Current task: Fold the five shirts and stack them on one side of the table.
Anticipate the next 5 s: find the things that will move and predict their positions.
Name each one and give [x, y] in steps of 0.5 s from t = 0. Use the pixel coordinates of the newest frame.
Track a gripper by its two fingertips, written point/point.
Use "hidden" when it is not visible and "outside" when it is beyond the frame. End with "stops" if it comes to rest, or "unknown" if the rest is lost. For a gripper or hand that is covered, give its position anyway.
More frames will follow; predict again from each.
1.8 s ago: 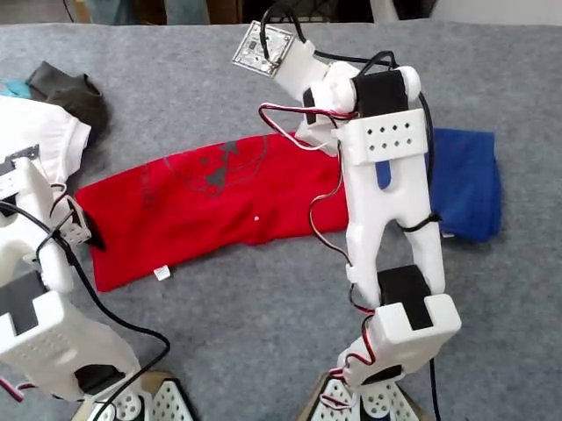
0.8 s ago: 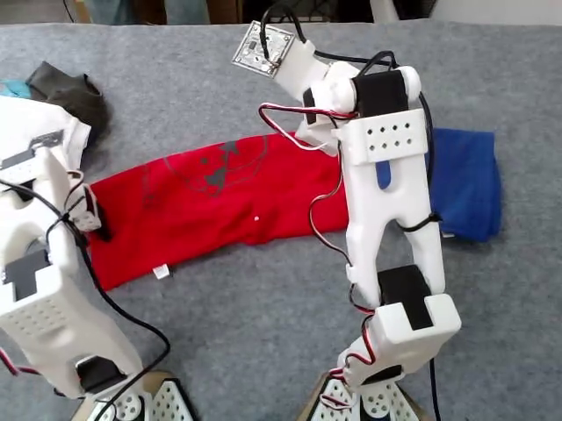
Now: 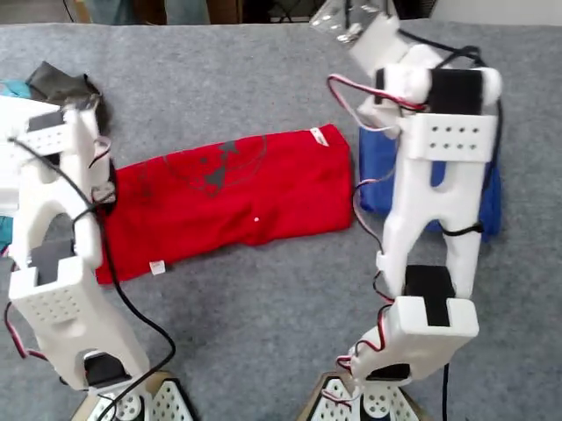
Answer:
red shirt: [224, 201] [227, 198] [226, 199] [223, 201] [220, 203] [218, 203] [217, 203] [212, 204] [210, 204] [207, 204] [219, 200]
left gripper: [112, 209]/[106, 211] [154, 189]/[148, 191] [158, 195]/[151, 196] [136, 219]/[129, 218] [115, 243]/[107, 240] [113, 236]/[101, 236] [116, 223]/[99, 225] [108, 226]/[96, 227] [102, 227]/[95, 228] [94, 223]/[89, 224] [140, 209]/[134, 210]
right gripper: [382, 129]/[389, 134] [420, 128]/[427, 133] [421, 129]/[428, 134] [398, 131]/[405, 136] [375, 133]/[382, 138] [344, 143]/[351, 148] [310, 155]/[318, 160] [309, 156]/[317, 162] [309, 157]/[317, 162] [308, 155]/[316, 160] [336, 157]/[344, 162]

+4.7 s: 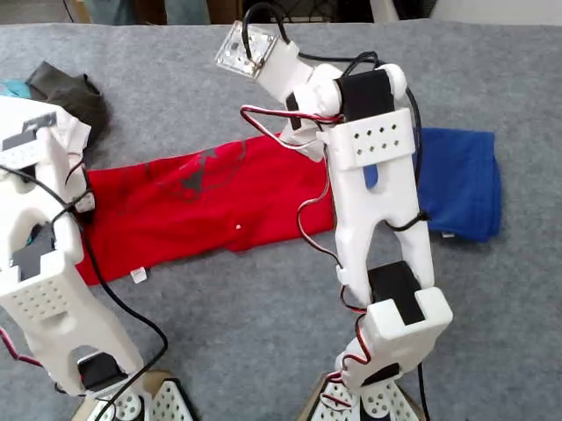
red shirt: [205, 204] [229, 197] [253, 190] [264, 187] [268, 187] stops
left gripper: [90, 220]/[84, 221] [173, 201]/[168, 202] [257, 182]/[251, 183] [297, 182]/[290, 183] [312, 183]/[305, 184] [262, 161]/[254, 162] [169, 124]/[160, 126] [177, 168]/[195, 158] [177, 169]/[197, 157] [177, 163]/[195, 153] [182, 162]/[199, 154]
right gripper: [307, 153]/[315, 159] [356, 159]/[363, 164] [404, 164]/[411, 170] [427, 164]/[434, 170] [429, 164]/[436, 170] [385, 167]/[393, 173] [312, 171]/[320, 177] [293, 145]/[300, 150] [315, 133]/[322, 139] [323, 138]/[330, 143] [320, 137]/[327, 142]

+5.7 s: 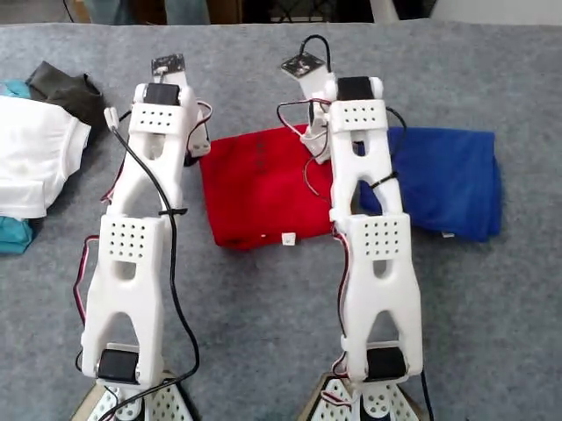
red shirt: [275, 187] [273, 186] [274, 186] [273, 188] [273, 187] [273, 187] [273, 187] [273, 187] [272, 187] [272, 186] [284, 179]
left gripper: [187, 165]/[201, 159] [186, 153]/[199, 148] [208, 158]/[215, 156] [213, 164]/[220, 163] [212, 164]/[219, 163] [212, 160]/[218, 160] [212, 129]/[200, 134] [193, 126]/[181, 131] stops
right gripper: [314, 157]/[321, 162] [324, 144]/[331, 149] [328, 174]/[335, 178] [323, 225]/[331, 230] [353, 219]/[362, 223] [366, 254]/[376, 261] [320, 234]/[331, 239] [293, 219]/[314, 223] [286, 216]/[311, 220] [295, 217]/[307, 218] [312, 199]/[320, 200]

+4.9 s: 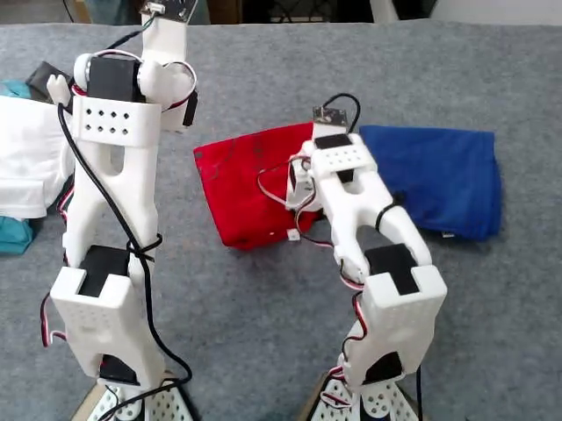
red shirt: [273, 182] [328, 168] [418, 175] [431, 186] [434, 186] stops
left gripper: [189, 125]/[177, 131] [189, 125]/[177, 131] [189, 125]/[177, 131] [189, 125]/[177, 131] [189, 125]/[177, 131] [189, 125]/[177, 131] [189, 125]/[177, 131] [185, 134]/[173, 138] [117, 159]/[102, 170] [65, 172]/[53, 187] [37, 173]/[29, 192]
right gripper: [300, 210]/[308, 210] [359, 159]/[367, 160] [466, 172]/[474, 175] [483, 187]/[491, 190] [476, 177]/[485, 182] [468, 167]/[479, 173] [460, 132]/[477, 141] [467, 168]/[479, 173] [464, 189]/[474, 194] [443, 195]/[453, 199] [411, 195]/[421, 199]

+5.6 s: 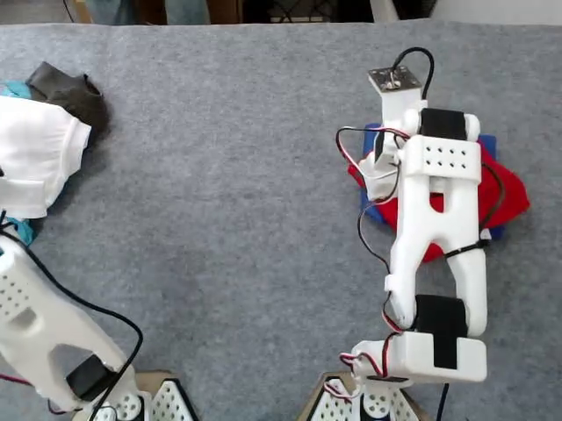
white shirt: [35, 154] [38, 150] [63, 163] [180, 243] [187, 255] [195, 267] [211, 269] [239, 259] [267, 248] [285, 242] [286, 244]
left gripper: [3, 174]/[0, 197] [5, 177]/[1, 191] [41, 195]/[36, 201] [213, 274]/[205, 278] [145, 275]/[132, 285] [78, 276]/[59, 292] [60, 271]/[38, 291] [117, 257]/[95, 277] [175, 242]/[152, 263] [225, 231]/[204, 250] [265, 226]/[247, 238]
right gripper: [373, 196]/[383, 199] [375, 199]/[384, 202] [376, 202]/[385, 205] [374, 205]/[384, 210] [313, 213]/[312, 213] [253, 221]/[241, 215] [233, 223]/[217, 214] [276, 218]/[264, 206] [319, 213]/[311, 199] [346, 215]/[340, 198] [348, 229]/[341, 208]

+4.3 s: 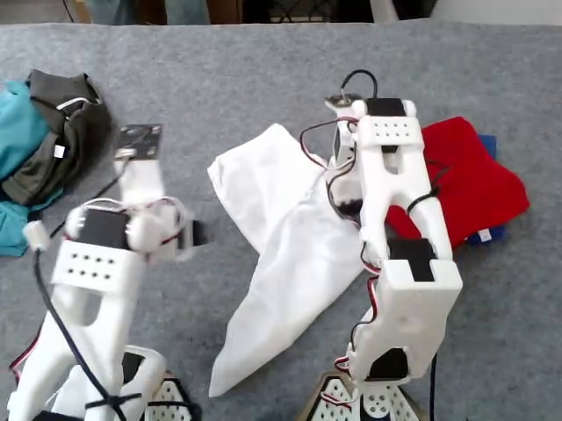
white shirt: [284, 241] [286, 243] [287, 245] [286, 245] [286, 244] [230, 243] [170, 252] [123, 273] [110, 279] [119, 275] [134, 268]
left gripper: [209, 233]/[186, 254] [249, 228]/[230, 243] [289, 223]/[273, 232] [291, 252]/[276, 256] [275, 254]/[268, 258] [176, 244]/[171, 249] [77, 262]/[72, 268] [10, 322]/[6, 327] outside outside outside
right gripper: [345, 210]/[339, 195] [347, 223]/[341, 204] [350, 237]/[342, 213] [350, 237]/[342, 213] [350, 237]/[342, 213] [322, 243]/[314, 223] [290, 235]/[282, 221] [263, 210]/[258, 213] [209, 225]/[203, 229] [205, 222]/[198, 222] [212, 215]/[206, 209]

